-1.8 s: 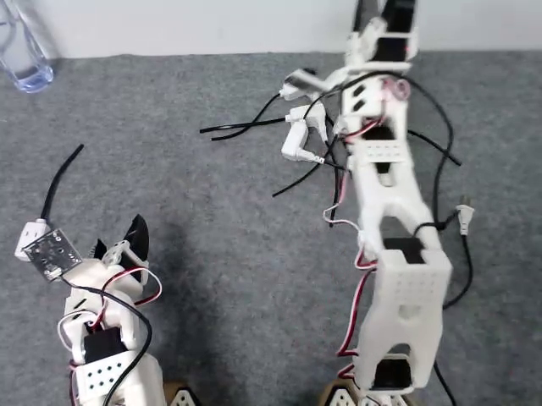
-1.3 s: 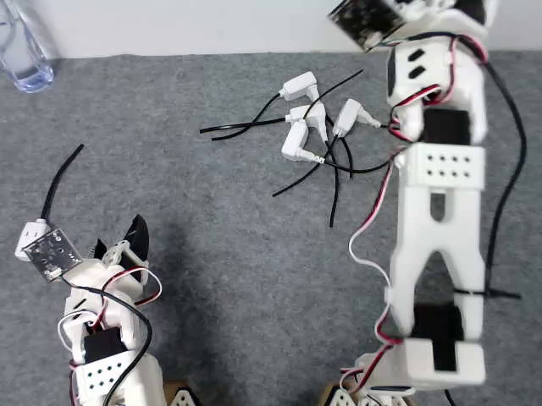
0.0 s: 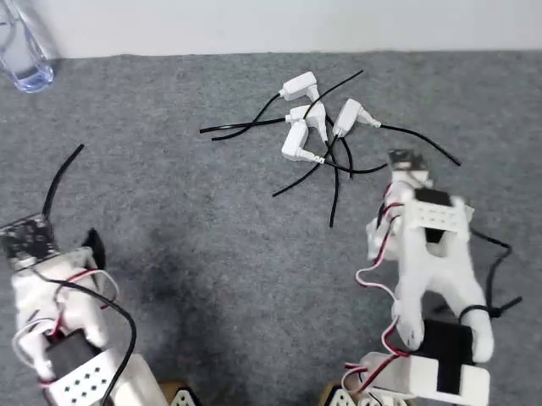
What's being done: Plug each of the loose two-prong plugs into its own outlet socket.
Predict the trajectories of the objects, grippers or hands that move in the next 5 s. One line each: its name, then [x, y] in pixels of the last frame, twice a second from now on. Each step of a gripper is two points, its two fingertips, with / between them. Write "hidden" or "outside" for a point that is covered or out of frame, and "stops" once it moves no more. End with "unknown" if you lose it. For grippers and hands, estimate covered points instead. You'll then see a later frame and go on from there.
white outlet socket with black cord: [41, 218] [41, 218] [41, 218] [40, 218] [39, 217] [38, 216] [129, 233] [221, 250] [283, 266] [299, 280] [302, 281]
left gripper: [92, 228]/[58, 254] [48, 195]/[17, 219] [49, 218]/[11, 226] [55, 238]/[14, 238] [50, 238]/[14, 237] [46, 238]/[14, 236] [120, 255]/[101, 242] [195, 272]/[188, 248] [251, 287]/[251, 257] [273, 297]/[275, 267] [265, 291]/[263, 262]
right gripper: [383, 241]/[410, 239] [378, 253]/[405, 251] [378, 254]/[405, 253] [377, 255]/[404, 253] [375, 255]/[402, 252] [373, 255]/[400, 252] [394, 254]/[420, 255] [415, 253]/[440, 257] [429, 253]/[453, 259] [430, 254]/[455, 261] [433, 251]/[458, 258]

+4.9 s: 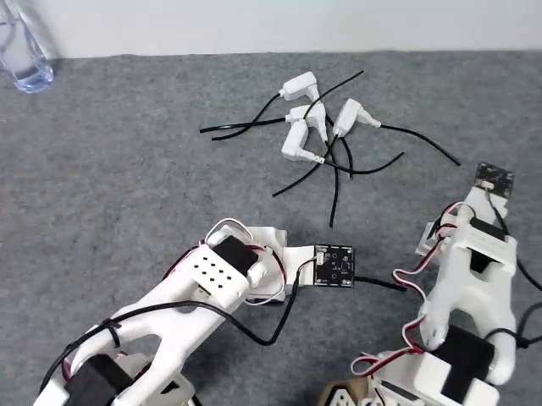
left gripper: [274, 299]/[276, 267] [227, 258]/[212, 240] [180, 216]/[148, 213] [161, 229]/[129, 231] [148, 254]/[122, 259] [144, 264]/[120, 270] [147, 264]/[123, 270] [147, 264]/[123, 270] [147, 264]/[123, 270] [147, 264]/[123, 270] [165, 264]/[142, 265]
right gripper: [430, 254]/[455, 261] [446, 240]/[471, 246] [461, 227]/[488, 231] [459, 222]/[487, 223] [452, 219]/[481, 218] [451, 217]/[479, 215] [450, 219]/[478, 216] [451, 220]/[477, 217] [454, 220]/[476, 217] [456, 221]/[474, 217] [431, 220]/[447, 211]

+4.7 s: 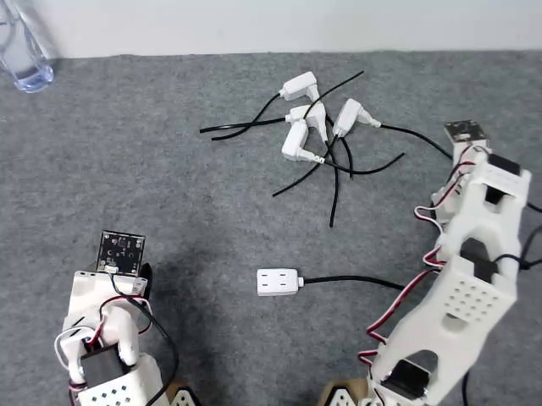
left gripper: [147, 264]/[123, 270] [176, 264]/[154, 262] [154, 224]/[144, 225] [234, 235]/[202, 229] [298, 246]/[248, 234] [300, 255]/[248, 240] [300, 258]/[248, 240] [300, 258]/[248, 238] [295, 255]/[246, 236] [246, 228]/[197, 230] [197, 202]/[147, 224]
right gripper: [452, 217]/[470, 212] [417, 222]/[432, 211] [379, 224]/[385, 208] [343, 248]/[346, 232] [312, 269]/[311, 252] [299, 275]/[299, 258] [303, 277]/[304, 261] [307, 277]/[308, 261] [308, 275]/[311, 258] stops

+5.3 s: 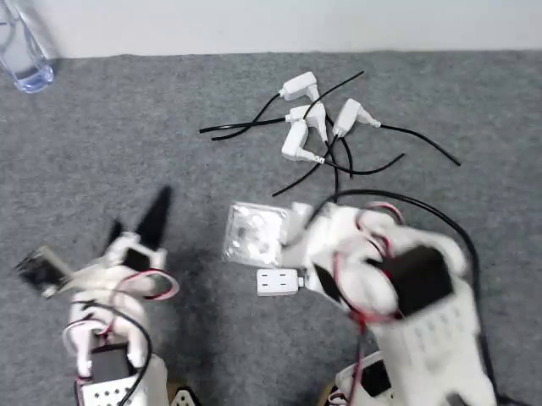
white two-prong plug with black cord: hidden hidden [303, 240] [302, 242] [297, 244] [295, 244] [295, 244] [301, 247] [299, 252] [294, 257] [335, 234]
left gripper: [168, 186]/[117, 220] [137, 228]/[97, 259] [131, 238]/[93, 268] stops
right gripper: [310, 271]/[313, 254] [293, 248]/[289, 232] [283, 262]/[275, 247] [282, 273]/[273, 258] [280, 275]/[272, 260] [279, 277]/[271, 263] [279, 276]/[270, 262] [281, 278]/[272, 263] [277, 281]/[269, 267] [272, 285]/[263, 271] [308, 259]/[302, 243]

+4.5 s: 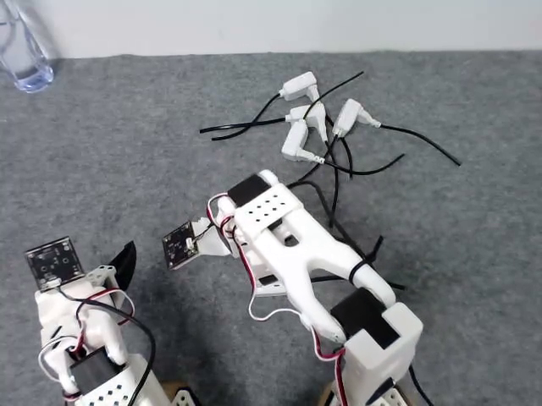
white two-prong plug with black cord: [294, 257] [335, 234] [377, 210] [379, 215] [378, 226] [376, 225] stops
right gripper: [272, 285]/[263, 271] [308, 259]/[302, 243] [344, 233]/[341, 216] [356, 232]/[353, 212] [362, 236]/[359, 214] [359, 233]/[357, 213] [357, 233]/[356, 213] [359, 243]/[355, 217] [357, 237]/[354, 214] [357, 224]/[356, 204] [357, 234]/[354, 212]

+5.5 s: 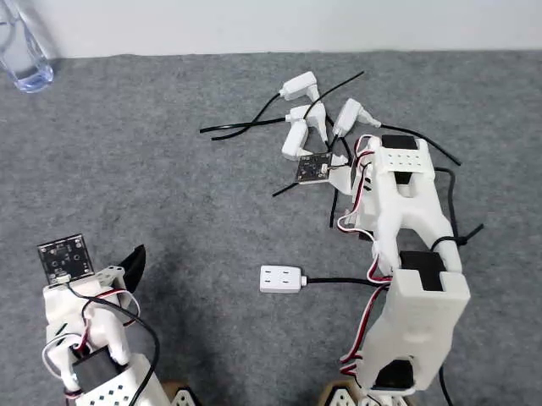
white two-prong plug with black cord: [373, 223] [371, 213] [369, 206] [370, 204] [372, 204] [375, 204] stops
right gripper: [362, 238]/[359, 211] [357, 227]/[355, 203] [355, 219]/[354, 193] [352, 210]/[351, 191] [349, 215]/[348, 195] [346, 218]/[344, 198] [344, 224]/[341, 201] stops

